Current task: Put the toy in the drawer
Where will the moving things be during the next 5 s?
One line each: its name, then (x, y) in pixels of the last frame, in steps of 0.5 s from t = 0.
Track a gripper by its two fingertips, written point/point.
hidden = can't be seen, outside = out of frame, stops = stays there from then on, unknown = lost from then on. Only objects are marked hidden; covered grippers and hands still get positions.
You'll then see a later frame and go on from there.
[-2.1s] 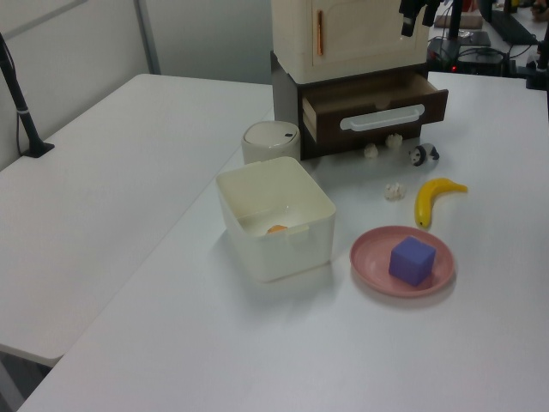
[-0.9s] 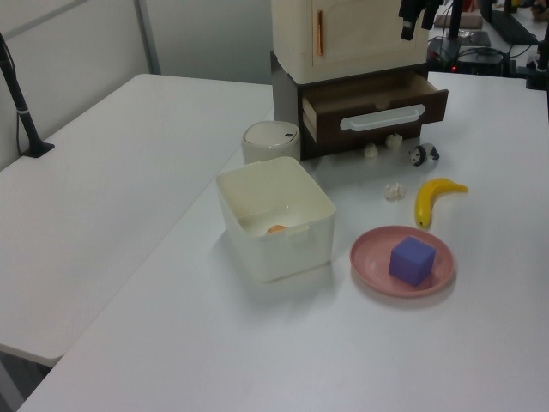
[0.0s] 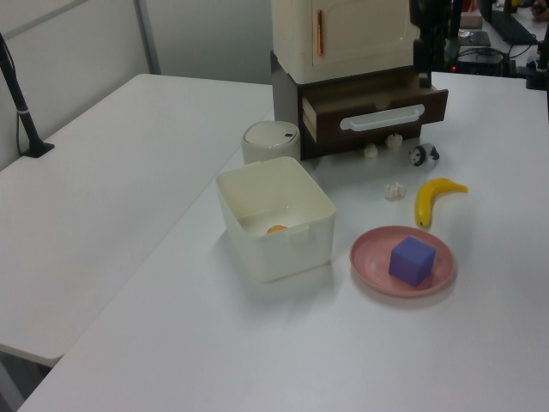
gripper: (438, 65)/(425, 87) (437, 82)/(437, 112) (434, 106)/(441, 138) (423, 123)/(428, 159) (407, 137)/(407, 174) (405, 146)/(399, 181) (407, 142)/(423, 172) (414, 143)/(436, 168) (419, 150)/(442, 174) (418, 150)/(442, 173) (416, 147)/(439, 170)

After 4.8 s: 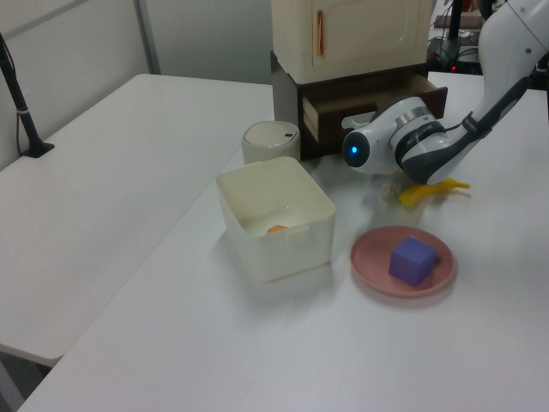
black and white panda toy: hidden hidden hidden hidden hidden hidden hidden hidden (400, 166) (388, 139) (375, 110)
yellow banana: (429, 190) (424, 184) (423, 182) (425, 178) (425, 172) (423, 172) (417, 181) (416, 197) stops
gripper: (416, 149)/(440, 172) (414, 145)/(436, 168) (414, 145)/(436, 167) (418, 142)/(440, 163) (426, 145)/(439, 157) (430, 146)/(437, 154) (426, 153)/(433, 161) (422, 168)/(429, 178) (410, 166)/(414, 177) (398, 134)/(398, 145) (386, 108)/(384, 118)

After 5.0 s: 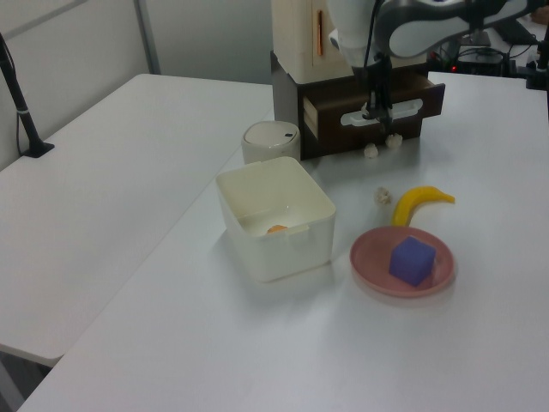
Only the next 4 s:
black and white panda toy: (376, 112) (369, 83) (358, 82) (355, 96) (361, 96) stops
gripper: (387, 109)/(385, 120) (379, 82)/(375, 91) (379, 63)/(373, 70) (383, 52)/(365, 73) (385, 52)/(366, 72) (403, 25)/(379, 39) (423, 19)/(397, 32) (422, 23)/(400, 37) (413, 55)/(400, 71)

